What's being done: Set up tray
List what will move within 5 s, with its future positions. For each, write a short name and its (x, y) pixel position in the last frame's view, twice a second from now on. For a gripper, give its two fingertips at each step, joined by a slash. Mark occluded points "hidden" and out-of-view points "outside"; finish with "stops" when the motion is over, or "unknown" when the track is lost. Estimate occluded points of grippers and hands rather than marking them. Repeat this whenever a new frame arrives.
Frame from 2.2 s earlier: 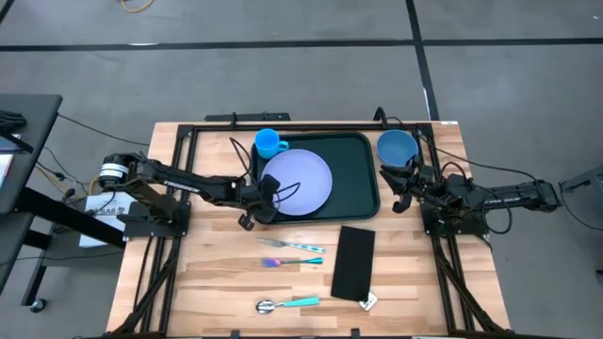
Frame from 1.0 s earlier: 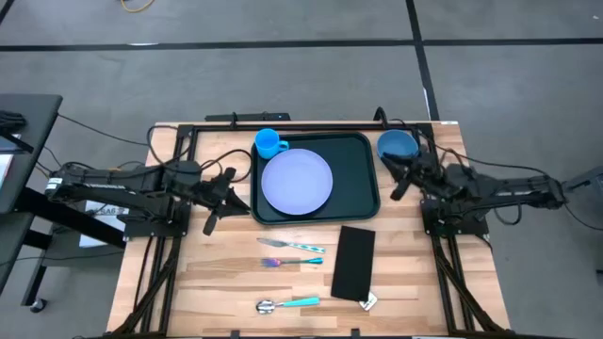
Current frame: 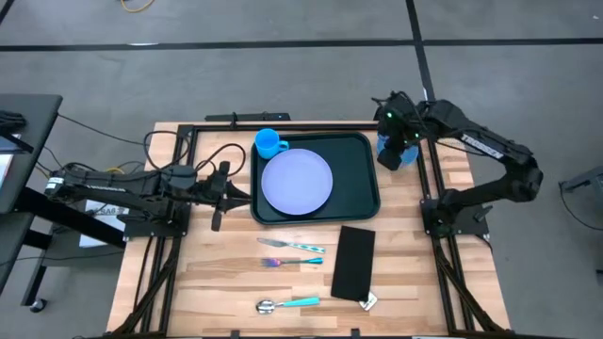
blue bowl: (397, 148) (397, 148) (397, 148) (397, 148) (397, 148) (397, 148) (396, 147) (396, 147) (400, 146) (381, 149) (358, 153)
robot's right gripper: (386, 147)/(388, 144) (386, 152)/(389, 149) (375, 156)/(381, 151) (376, 159)/(382, 153) (374, 162)/(380, 156) (376, 160)/(379, 156) (379, 159)/(380, 159) (382, 161)/(382, 161) (386, 159)/(386, 159) (368, 154)/(368, 154) (353, 170)/(353, 169)

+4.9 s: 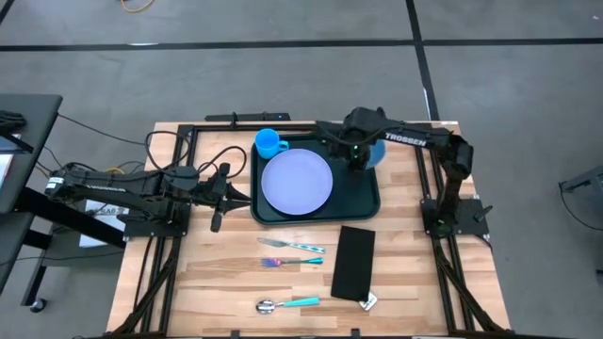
blue bowl: (365, 151) (334, 162) (307, 174) (302, 175) (298, 175) (294, 192) (296, 202) (297, 213) stops
robot's left gripper: (252, 200)/(252, 203) (252, 200)/(252, 202) (252, 200)/(251, 203) (252, 200)/(251, 203) (252, 200)/(251, 202) (251, 202)/(250, 204) (257, 205)/(256, 207) (266, 201)/(262, 207) (272, 203)/(266, 208) (275, 208)/(268, 212) (279, 212)/(273, 215)
robot's right gripper: (357, 167)/(357, 167) (328, 184)/(328, 184) (316, 196)/(316, 196) (317, 186)/(317, 186) (312, 191)/(312, 191) (312, 214)/(312, 214) (313, 223)/(313, 223) (315, 234)/(315, 234) stops

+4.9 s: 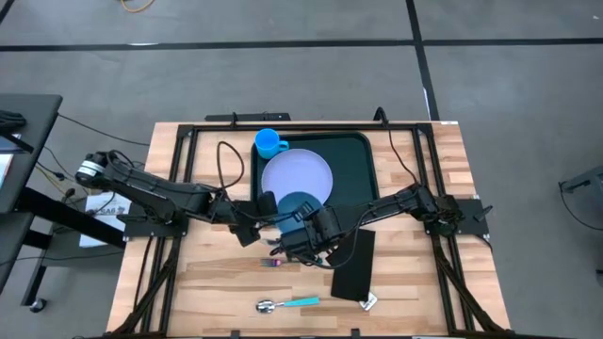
blue bowl: (299, 214) (299, 213) (299, 213) (299, 215) (298, 213) (296, 208) (290, 206) (281, 199) (281, 190) (288, 184) (287, 185)
robot's left gripper: (277, 212)/(270, 215) (281, 213)/(275, 216) (277, 216)/(276, 217) (277, 219)/(277, 219) (276, 219)/(276, 219) (277, 218)/(277, 218) (272, 217)/(272, 217) (260, 210)/(260, 210) (260, 204)/(260, 204) (269, 197)/(269, 197) (264, 199)/(264, 199)
robot's right gripper: (316, 235)/(316, 235) (315, 234)/(315, 234) (316, 234)/(316, 234) (316, 235)/(315, 234) (315, 234)/(314, 233) (315, 232)/(310, 226) (315, 226)/(307, 218) (313, 219)/(305, 210) (322, 197)/(320, 181) (322, 134)/(328, 118) (277, 140)/(279, 127)

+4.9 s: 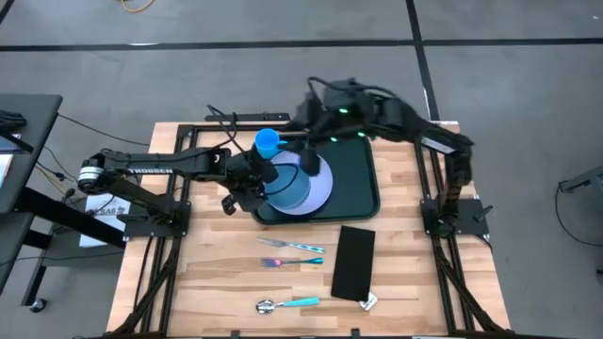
blue bowl: (287, 186) (284, 185) (283, 180) (290, 173) (295, 172) (296, 174) stops
robot's left gripper: (266, 199)/(266, 199) (262, 200)/(262, 200) (264, 195)/(264, 195) (268, 187)/(268, 187) (277, 185)/(277, 185) (277, 188)/(277, 188) stops
robot's right gripper: (278, 145)/(279, 130) (306, 140)/(309, 126) (359, 173)/(359, 159) (351, 190)/(351, 177) stops

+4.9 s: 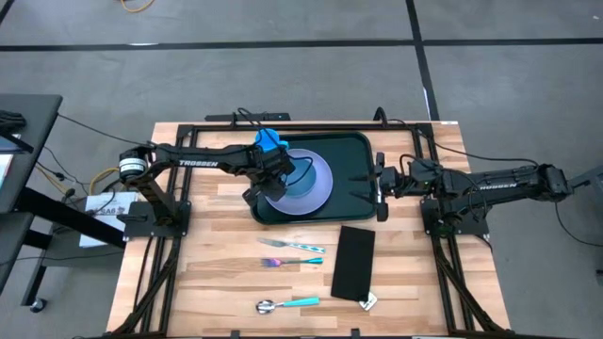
robot's left gripper: (279, 191)/(279, 191) (279, 190)/(279, 190) (282, 188)/(277, 192) (283, 180)/(277, 186) (270, 183)/(267, 188) (242, 214)/(241, 215) (243, 229)/(243, 230) (238, 242)/(238, 243) (233, 252)/(232, 253) stops
robot's right gripper: (349, 192)/(349, 179) (349, 192)/(349, 179) (349, 192)/(349, 179) (349, 192)/(349, 179) (345, 207)/(343, 194) (345, 221)/(343, 209) (347, 245)/(347, 236) (348, 286)/(350, 280) (345, 298)/(348, 293) (337, 289)/(339, 285) (340, 302)/(343, 289)

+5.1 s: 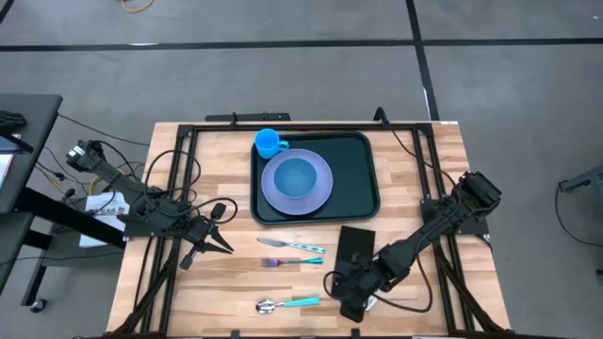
black folded napkin: (353, 264) (352, 266) (350, 268) (349, 264) (352, 235) (355, 206) (370, 157) (385, 108) (366, 120) (349, 133) (346, 145)
robot's left gripper: (233, 252)/(232, 253) (233, 252)/(232, 253) (234, 250)/(233, 251) (234, 250)/(233, 251) (234, 250)/(233, 251) (234, 250)/(233, 251) (234, 250)/(233, 251) (235, 247)/(235, 248) (240, 233)/(240, 234) (241, 232)/(240, 233) (239, 237)/(239, 239)
robot's right gripper: (340, 302)/(343, 288) (343, 299)/(344, 288) (344, 305)/(344, 291) (341, 299)/(341, 298) (354, 283)/(355, 281) (340, 226)/(340, 226) (353, 153)/(353, 153) (385, 81)/(385, 80) (361, 95)/(361, 95) (346, 128)/(346, 127) (345, 145)/(345, 144)

